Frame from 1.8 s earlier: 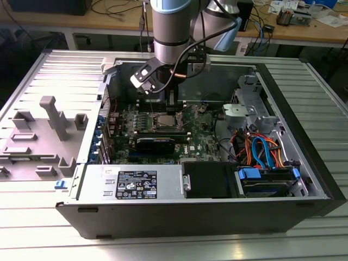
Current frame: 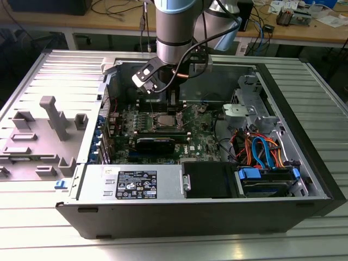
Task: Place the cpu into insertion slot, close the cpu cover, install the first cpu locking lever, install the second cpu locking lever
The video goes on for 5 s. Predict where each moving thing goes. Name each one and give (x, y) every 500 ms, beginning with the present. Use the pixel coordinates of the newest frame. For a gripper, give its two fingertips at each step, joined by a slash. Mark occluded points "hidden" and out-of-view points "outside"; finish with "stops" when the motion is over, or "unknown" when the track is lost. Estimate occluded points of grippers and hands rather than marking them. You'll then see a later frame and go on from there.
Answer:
gripper: (172, 114)/(172, 114) (172, 113)/(172, 113) (172, 112)/(172, 112) (174, 112)/(174, 112) (175, 112)/(175, 112) (176, 111)/(176, 110) (176, 109)/(176, 109) (176, 109)/(176, 109) (179, 107)/(179, 107) (184, 107)/(184, 107) (186, 107)/(186, 107)

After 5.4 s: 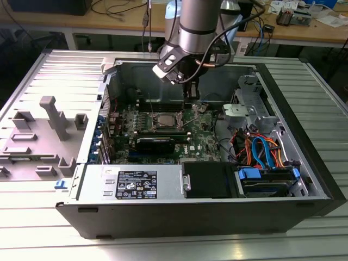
gripper: (187, 107)/(187, 107) (189, 107)/(189, 107) (191, 107)/(191, 107) (194, 107)/(194, 107) (196, 107)/(196, 107) (198, 107)/(198, 107) (201, 107)/(201, 107) (202, 107)/(202, 107) stops

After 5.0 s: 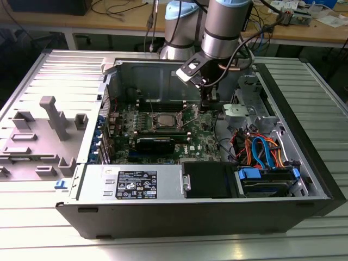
metal CPU locking lever: (188, 113) (188, 113) (188, 112) (187, 112) (186, 111) (185, 111) (185, 110) (184, 110) (183, 110) stops
gripper: (203, 110)/(203, 109) (203, 111)/(203, 111) (202, 111)/(202, 111) (200, 111)/(200, 111) (198, 111)/(198, 111) (196, 111)/(196, 111) (194, 111)/(194, 111) (193, 111)/(193, 111) (191, 111)/(191, 111) (189, 111)/(189, 111) (188, 111)/(188, 111)

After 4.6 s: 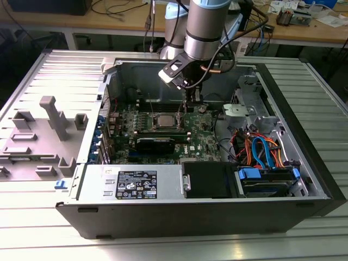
metal CPU locking lever: (182, 109) (181, 109) (180, 109) (179, 109) (178, 109) (177, 109) (176, 110) (175, 110) (174, 111) (172, 113) (171, 114)
gripper: (189, 111)/(189, 111) (188, 111)/(188, 111) (186, 111)/(186, 111) (185, 111)/(185, 111) (183, 111)/(183, 111) (181, 111)/(181, 111) (179, 111)/(179, 111) (177, 111)/(177, 111) (174, 111)/(174, 111) (170, 112)/(170, 112) (168, 113)/(168, 113)

